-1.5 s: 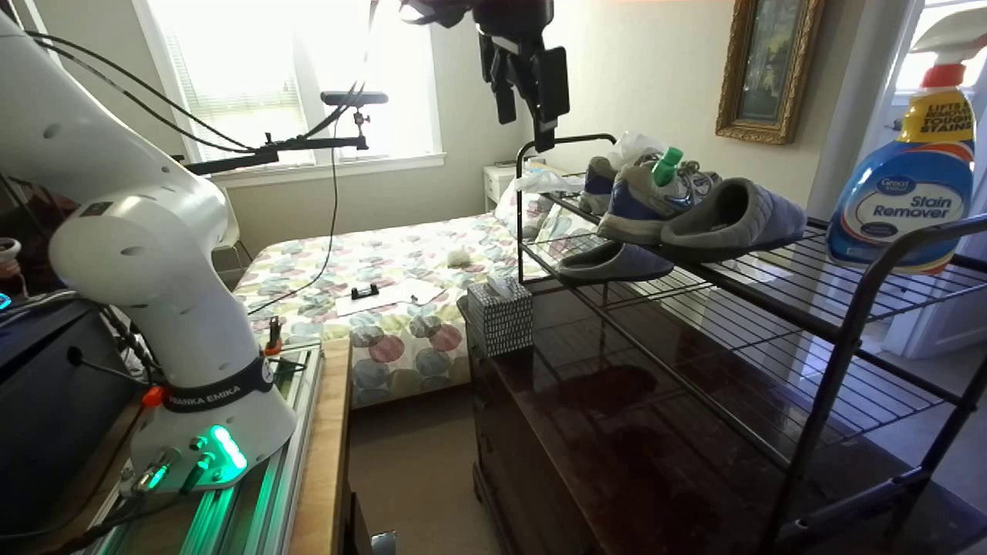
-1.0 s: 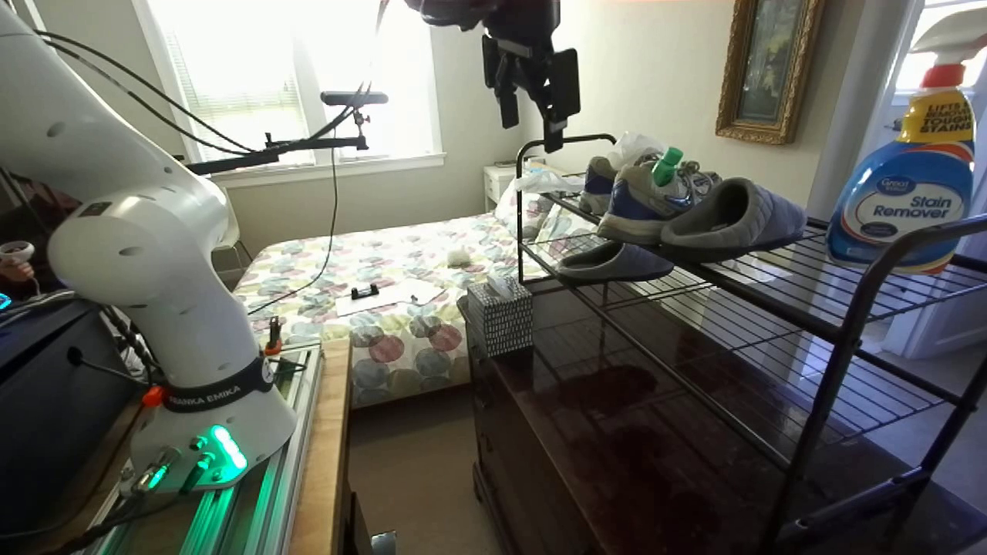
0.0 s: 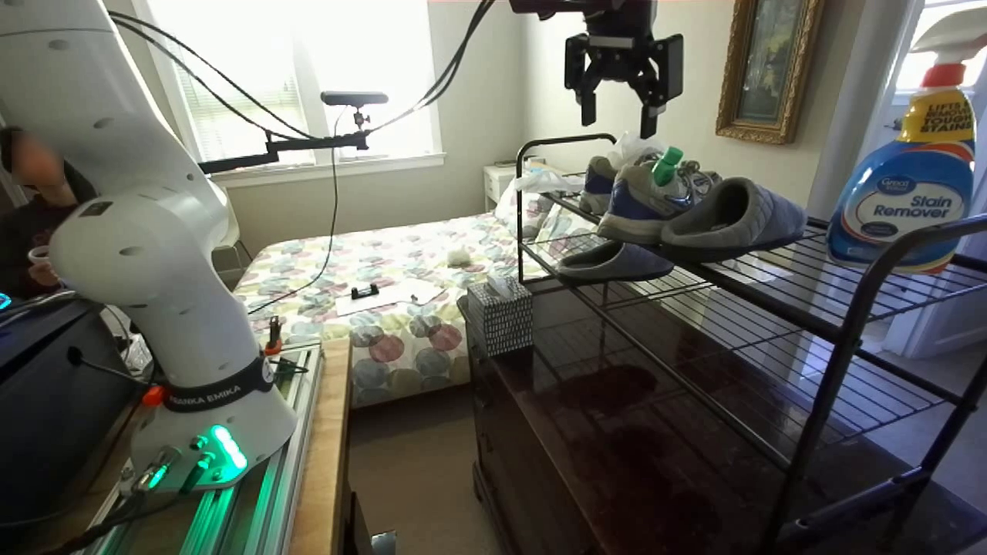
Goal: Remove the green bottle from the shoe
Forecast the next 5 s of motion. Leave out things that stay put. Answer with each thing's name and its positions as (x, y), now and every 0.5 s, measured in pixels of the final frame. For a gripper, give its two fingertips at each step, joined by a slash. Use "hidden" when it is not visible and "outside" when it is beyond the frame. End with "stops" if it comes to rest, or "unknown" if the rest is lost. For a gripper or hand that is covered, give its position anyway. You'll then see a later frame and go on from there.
small green bottle: (659, 179) (659, 179) (659, 179) (659, 179) (659, 179) (659, 179) (658, 175) (655, 142) (655, 104) (647, 125) (607, 192)
gripper: (647, 138)/(593, 127) (678, 147)/(620, 138) (692, 149)/(631, 139) (699, 164)/(639, 151) (704, 170)/(651, 157) (696, 171)/(666, 163) (686, 158)/(669, 153) (684, 120)/(666, 117) (689, 66)/(670, 66) (684, 87)/(665, 87) (643, 171)/(628, 166)

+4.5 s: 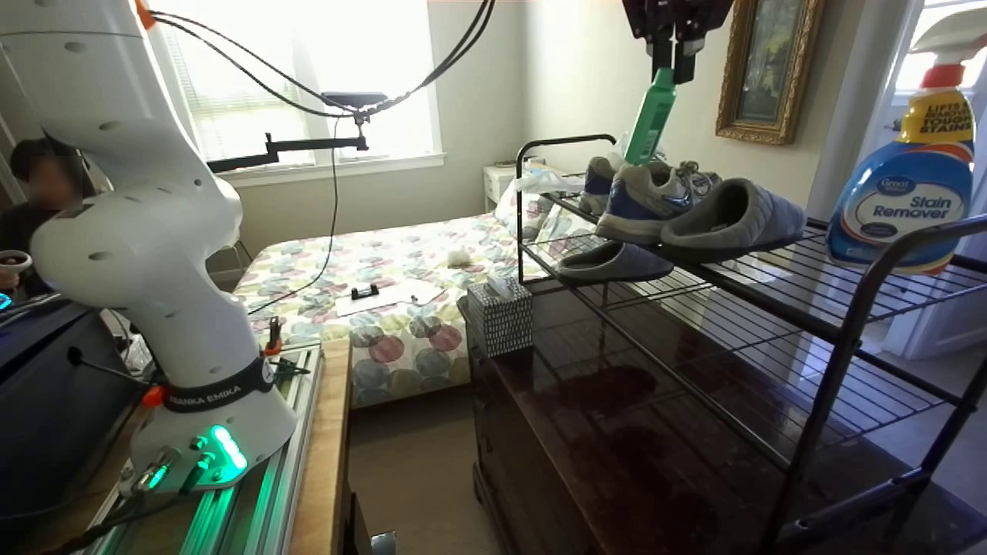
small green bottle: (649, 120) (610, 187) (584, 217) (576, 269) (568, 329) (574, 361) (579, 385) (581, 414) (604, 419) (611, 439) (615, 461)
gripper: (685, 82)/(666, 82) (646, 167)/(631, 161) (609, 200)/(597, 193) (616, 247)/(604, 237) (600, 323)/(590, 310) (603, 346)/(592, 332) (606, 376)/(597, 362) (605, 412)/(597, 397) (623, 411)/(614, 397) (635, 434)/(627, 421) (634, 452)/(627, 438)

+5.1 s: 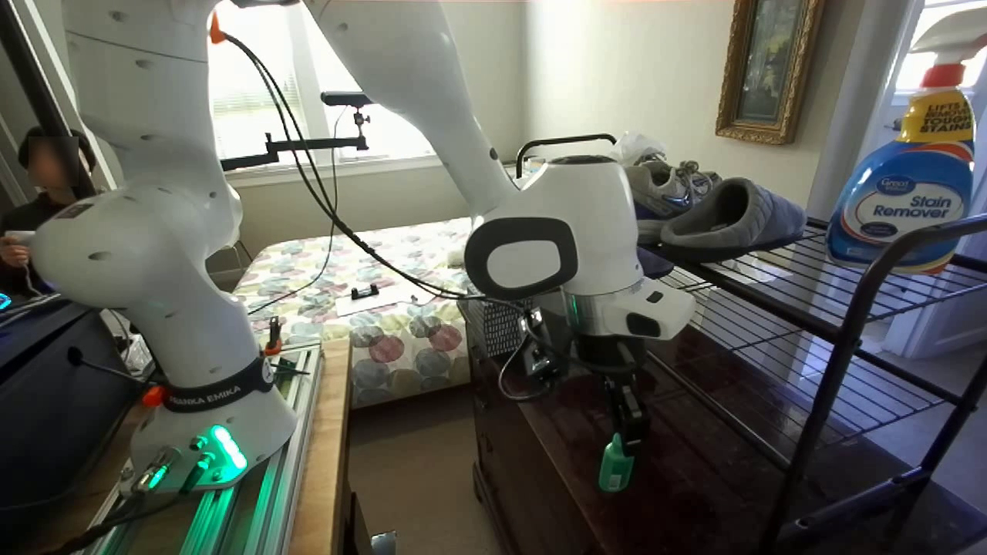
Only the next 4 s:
gripper: (632, 453)/(625, 439) (628, 456)/(621, 442) (629, 459)/(622, 446) (632, 464)/(625, 450) (634, 466)/(627, 453) (633, 464)/(627, 451) (629, 476)/(616, 448) (628, 467)/(608, 426) (579, 415)/(555, 372)

